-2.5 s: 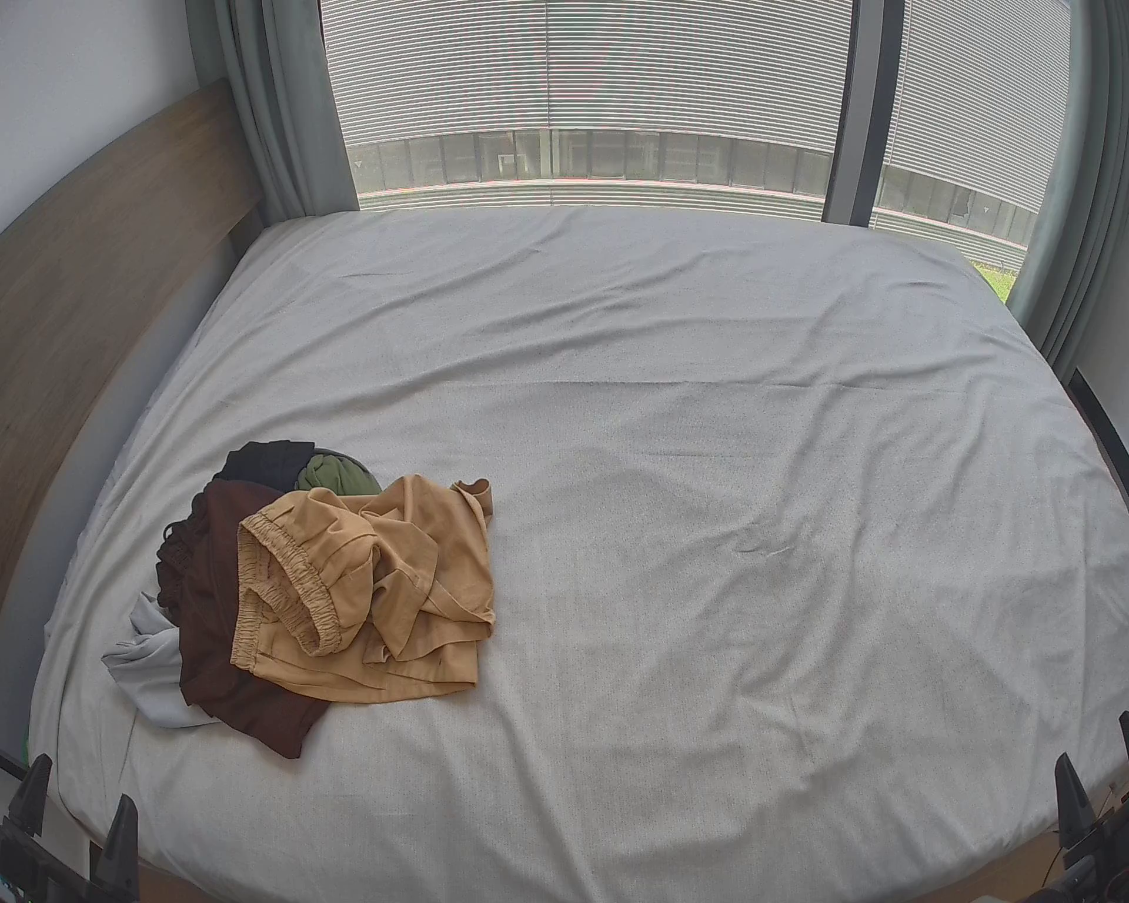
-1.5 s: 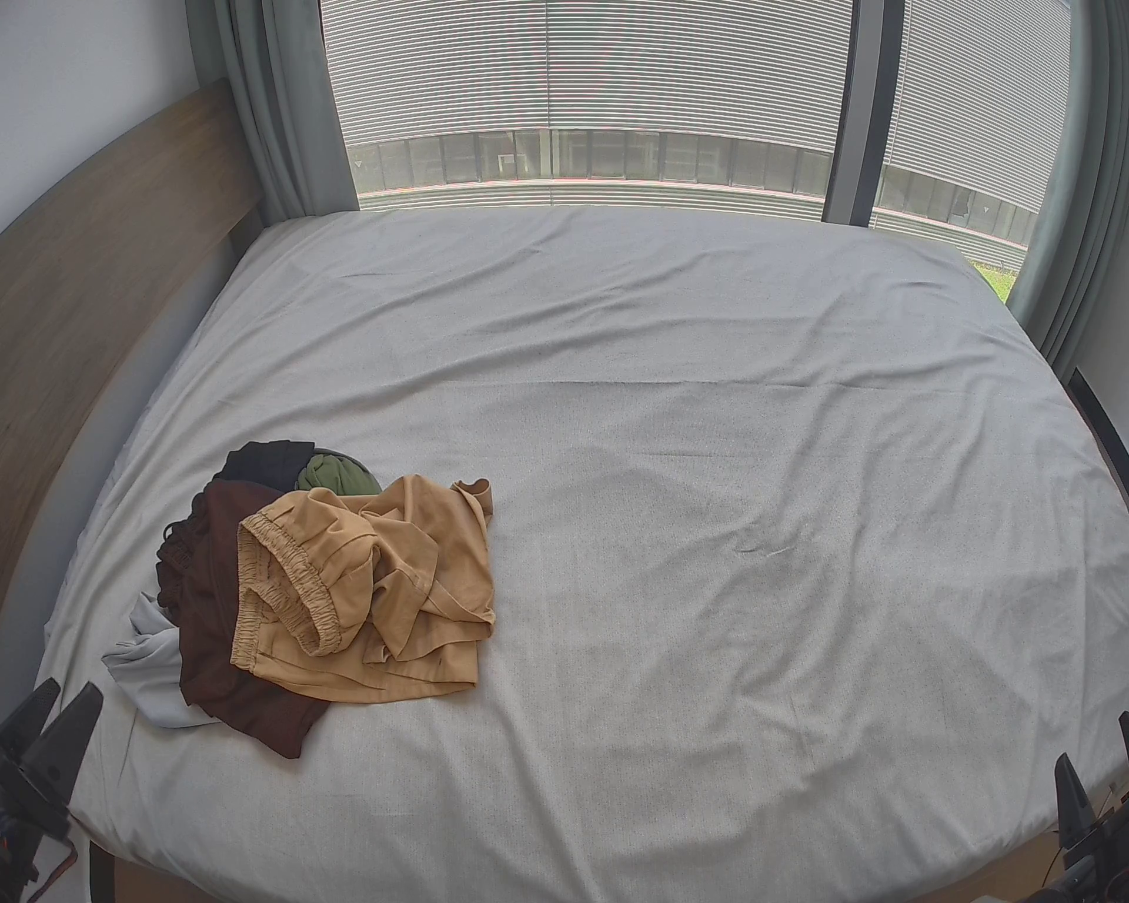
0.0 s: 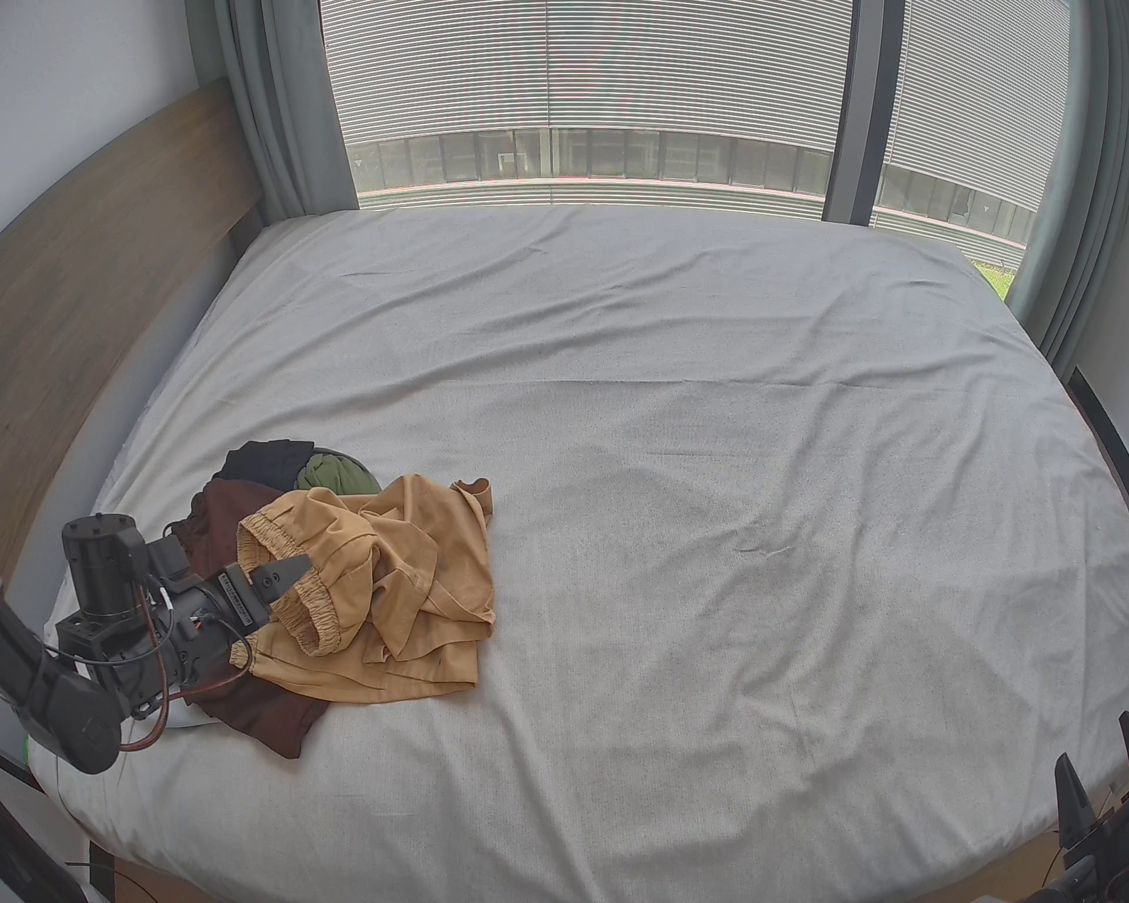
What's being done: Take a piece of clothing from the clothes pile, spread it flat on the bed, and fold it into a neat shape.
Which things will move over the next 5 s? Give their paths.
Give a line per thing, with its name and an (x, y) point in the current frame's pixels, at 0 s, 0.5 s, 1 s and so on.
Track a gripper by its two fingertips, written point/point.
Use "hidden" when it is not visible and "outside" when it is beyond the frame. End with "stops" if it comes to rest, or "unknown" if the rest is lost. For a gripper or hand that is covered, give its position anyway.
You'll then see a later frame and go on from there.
tan drawstring trousers: (367, 591) (367, 591) (367, 591) (368, 591) (369, 590) (371, 589) (375, 586) (383, 578) (394, 569) (416, 557) (449, 541)
robot's left gripper: (248, 595)/(305, 559) (283, 595)/(339, 559) (300, 586)/(353, 548) (318, 577)/(369, 538) (336, 555)/(339, 553) (331, 547)/(334, 545) (342, 524)/(343, 521) (340, 464)/(339, 459) (336, 435)/(334, 429) (368, 425)/(365, 418) (396, 360)/(392, 352)

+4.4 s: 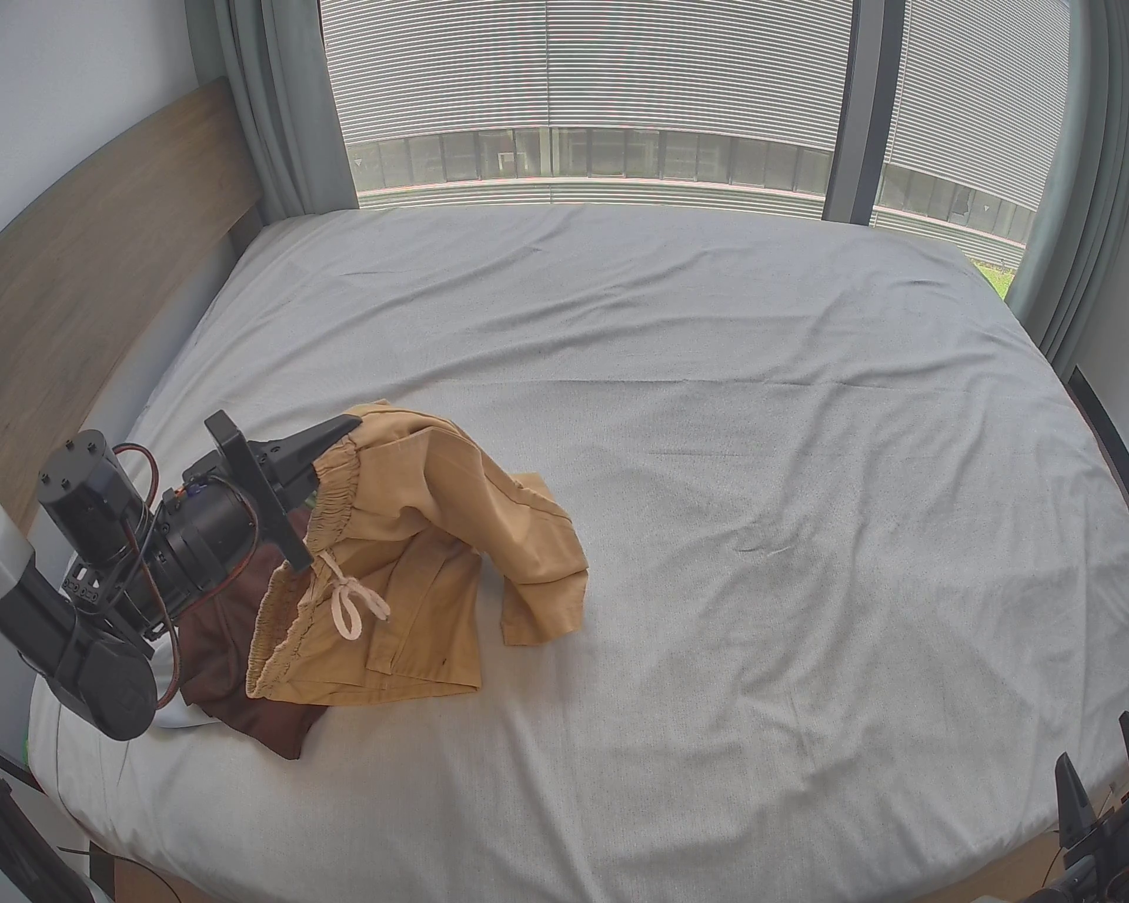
tan drawstring trousers: (409, 561) (441, 543) (483, 533) (512, 526) (554, 529) (596, 533) (618, 518) (640, 504) (663, 495) (673, 497) (617, 514)
robot's left gripper: (357, 427)/(354, 421) (390, 373)/(386, 366) (424, 339)/(420, 331) (472, 329)/(467, 320) (523, 290)/(518, 281) (584, 293)/(579, 284) (638, 273)/(633, 264) (669, 224)/(663, 215) (765, 185)/(758, 176) (695, 237)/(690, 229) (592, 314)/(589, 307)

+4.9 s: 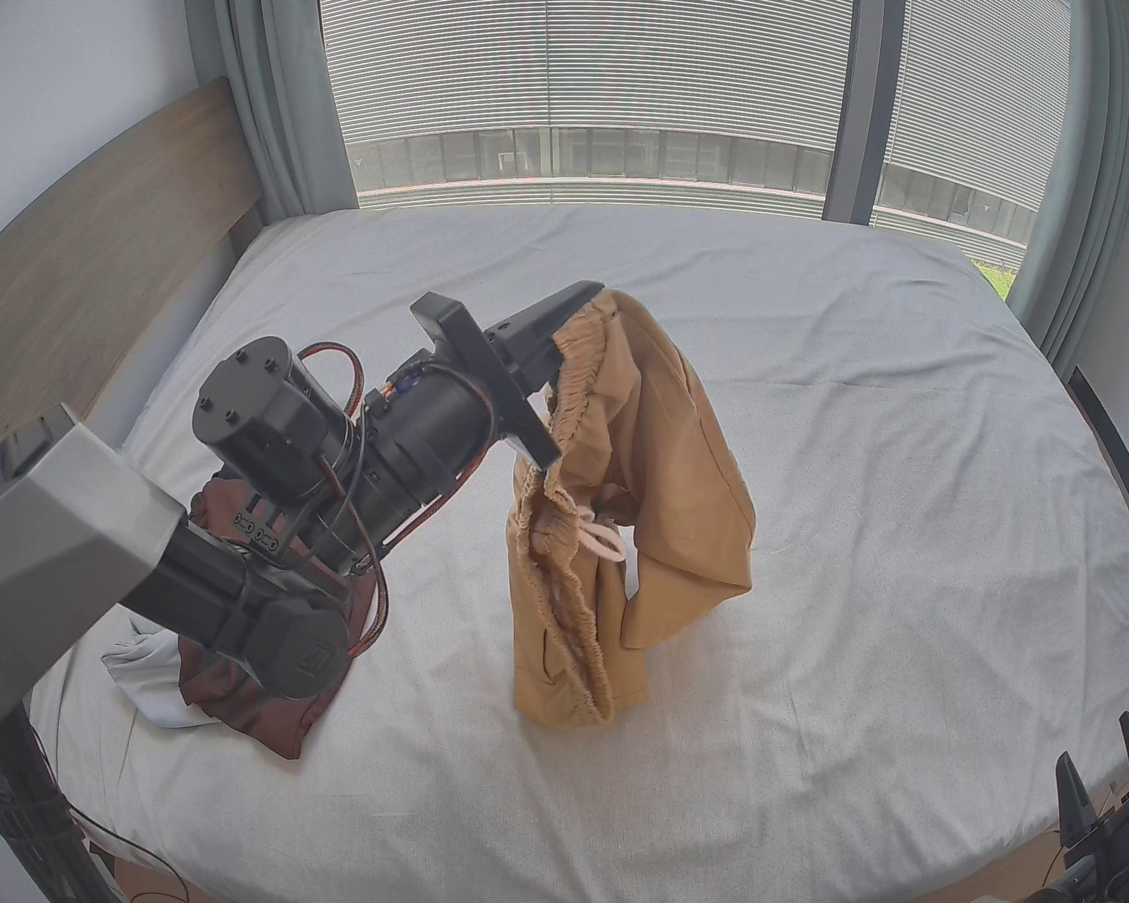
tan drawstring trousers: (623, 504) (593, 552) (571, 566) (559, 573) (546, 581) (542, 581) (537, 577) (524, 574) stops
robot's left gripper: (599, 293)/(595, 285) (551, 415)/(549, 409) (460, 467)/(460, 462) (405, 486)/(405, 482) (409, 516)/(409, 514) (410, 519)/(410, 516) (397, 502)/(398, 499) (374, 493)/(374, 491) (378, 506)/(378, 505) (380, 508)/(381, 507) (366, 491)/(367, 489)
robot's right gripper: (1068, 749)/(1125, 712) (1068, 749)/(1125, 712) (1067, 750)/(1125, 711) (1068, 749)/(1126, 711) (1068, 749)/(1126, 711) (1095, 723)/outside (1126, 623)/outside (995, 468)/(1021, 494) (858, 442)/(892, 478) (785, 513)/(825, 539) (722, 548)/(759, 581)

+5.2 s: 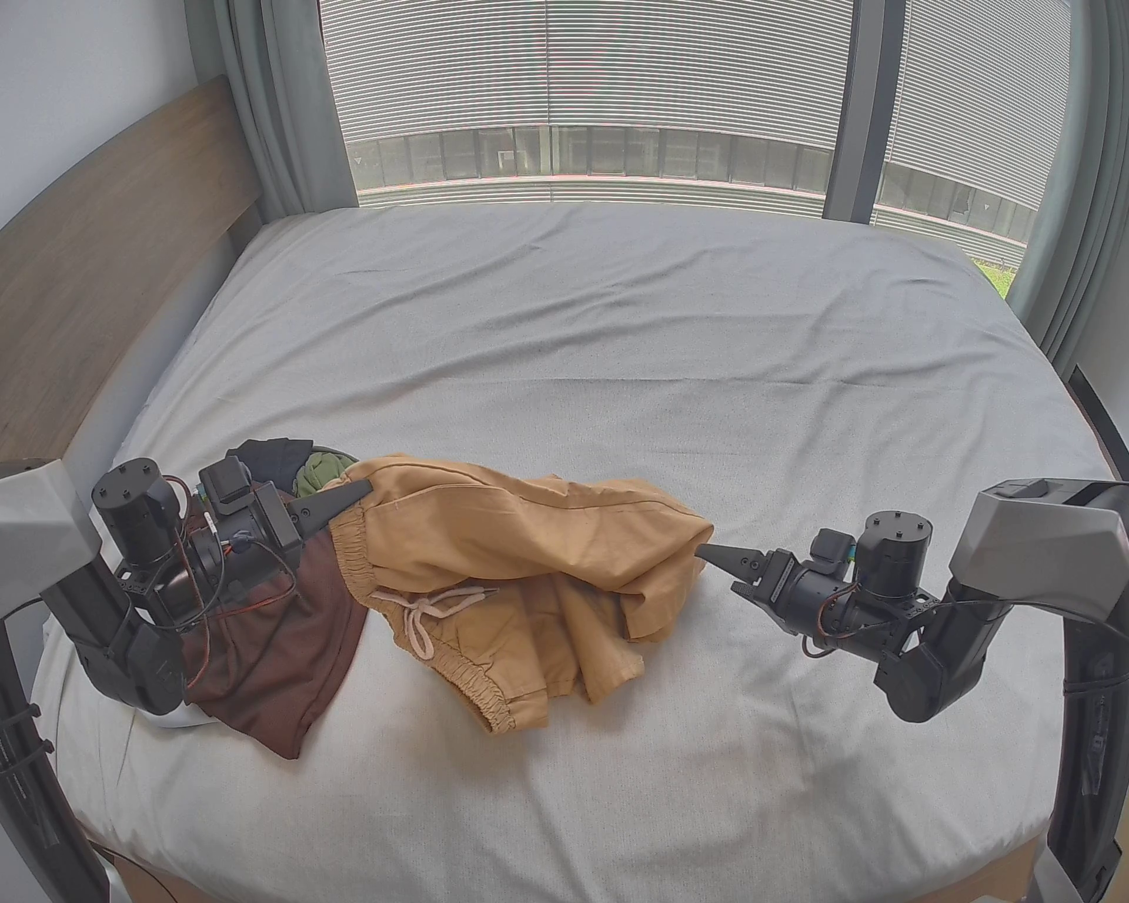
tan drawstring trousers: (517, 570) (517, 570) (518, 570) (526, 572) (542, 579) (537, 601) (531, 609) stops
robot's left gripper: (364, 486)/(365, 485) (362, 483)/(363, 481) (365, 486)/(366, 484) (367, 491)/(368, 489) (382, 508)/(383, 507) (382, 512)/(383, 510) (373, 506)/(374, 504) stops
robot's right gripper: (702, 546)/(737, 580) (677, 548)/(711, 584) (665, 544)/(684, 567) (702, 554)/(704, 555) (752, 567)/(754, 568) (712, 693)/(715, 692) (695, 732)/(739, 717) (715, 651)/(747, 656) (699, 641)/(730, 649) (691, 658)/(725, 666) (672, 654)/(708, 661)

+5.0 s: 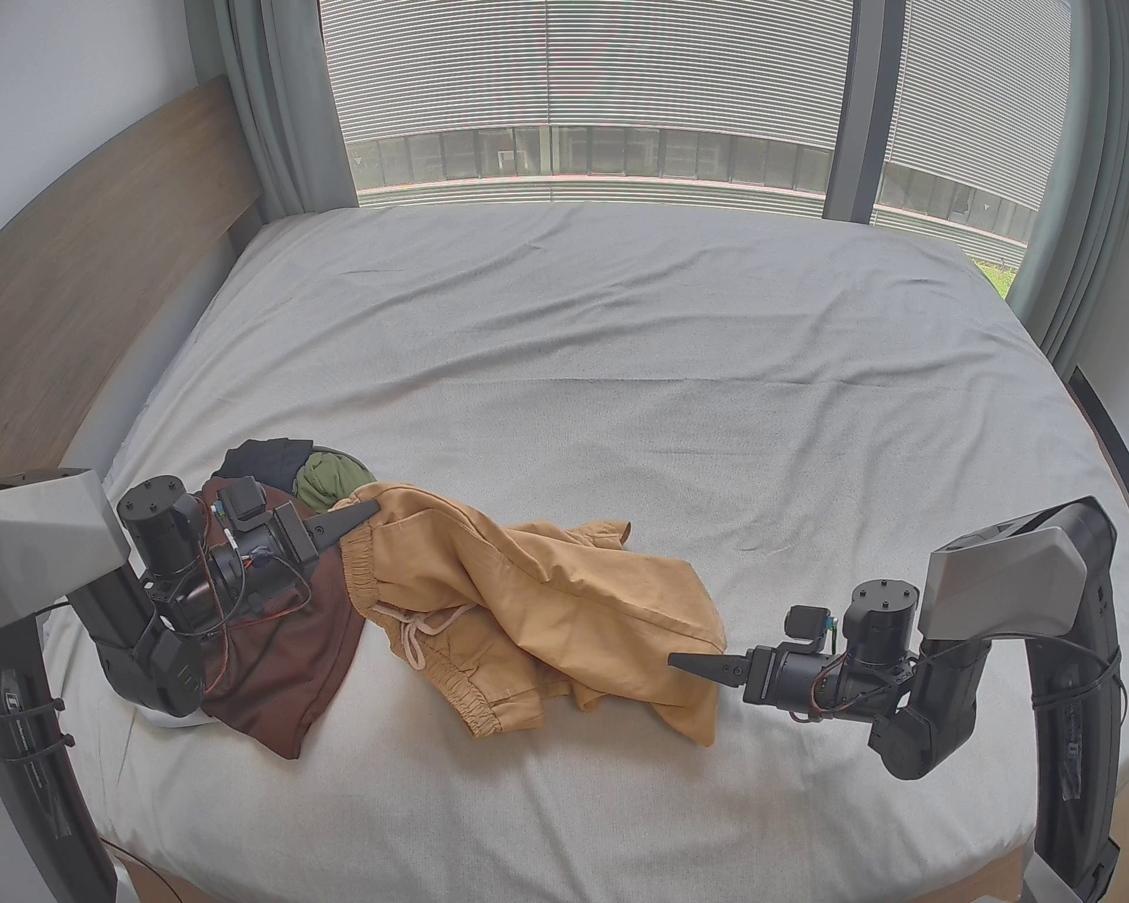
tan drawstring trousers: (529, 608) (534, 610) (538, 615) (538, 615) (537, 615) (539, 611) (550, 590) (572, 551) (587, 533) (602, 513) (612, 501)
robot's left gripper: (372, 506)/(373, 505) (374, 509)/(375, 508) (375, 512)/(376, 510) (377, 512)/(378, 511) (378, 512)/(379, 511) (378, 512)/(379, 510) (389, 498)/(390, 497) (389, 473)/(390, 472) (380, 448)/(381, 446) (371, 427)/(372, 425) (368, 421)/(369, 419)
robot's right gripper: (672, 654)/(708, 661) (703, 616)/(735, 627) (712, 648)/(737, 653) (692, 655)/(720, 652) (671, 661)/(701, 653) (691, 643)/(694, 642) (748, 563)/(749, 563) (817, 477)/(819, 477) (849, 425)/(850, 426) (884, 388)/(885, 389) (920, 357)/(921, 358)

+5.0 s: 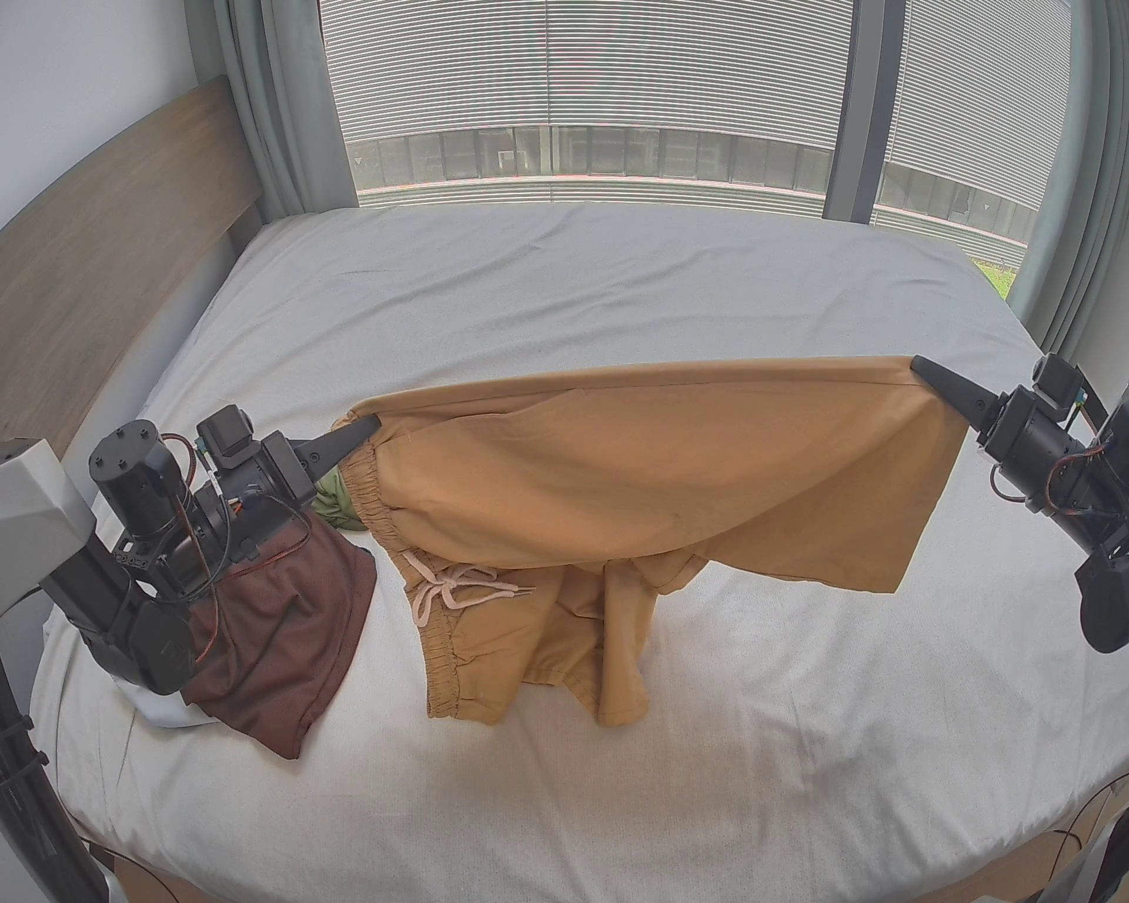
tan drawstring trousers: (612, 501) (603, 500) (584, 499) (566, 500) (559, 505) (550, 503) (544, 496) (551, 492) stops
robot's left gripper: (368, 421)/(369, 419) (362, 414)/(364, 412) (340, 381)/(341, 379) (315, 360)/(316, 358) (327, 380)/(328, 378) (313, 394)/(314, 391) (328, 376)/(329, 374) (365, 378)/(366, 376) (381, 365)/(382, 363) (387, 347)/(388, 344) (399, 347)/(400, 345)
robot's right gripper: (920, 357)/(921, 358) (921, 361)/(921, 362) (906, 381)/(906, 382) (894, 393)/(894, 394) (891, 388)/(892, 389) (859, 384)/(860, 385) (842, 368)/(843, 369) (825, 382)/(827, 383) (810, 375)/(811, 377) (799, 368)/(800, 370) (788, 354)/(788, 355)

